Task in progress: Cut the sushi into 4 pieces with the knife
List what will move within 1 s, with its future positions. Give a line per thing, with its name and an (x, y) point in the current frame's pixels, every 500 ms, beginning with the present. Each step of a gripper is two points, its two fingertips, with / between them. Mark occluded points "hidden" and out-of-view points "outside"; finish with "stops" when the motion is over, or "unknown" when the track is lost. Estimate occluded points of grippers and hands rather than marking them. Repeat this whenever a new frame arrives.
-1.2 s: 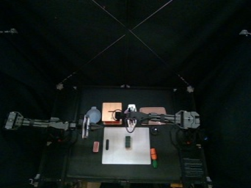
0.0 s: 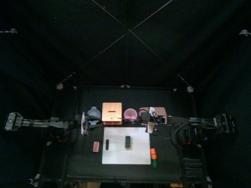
red knife: (129, 119) (127, 126) (127, 126)
left gripper: (101, 119)/(100, 126) (110, 120)/(111, 130) (116, 120)/(116, 129)
right gripper: (134, 119)/(134, 121) (134, 125)/(134, 127) (135, 125)/(135, 127)

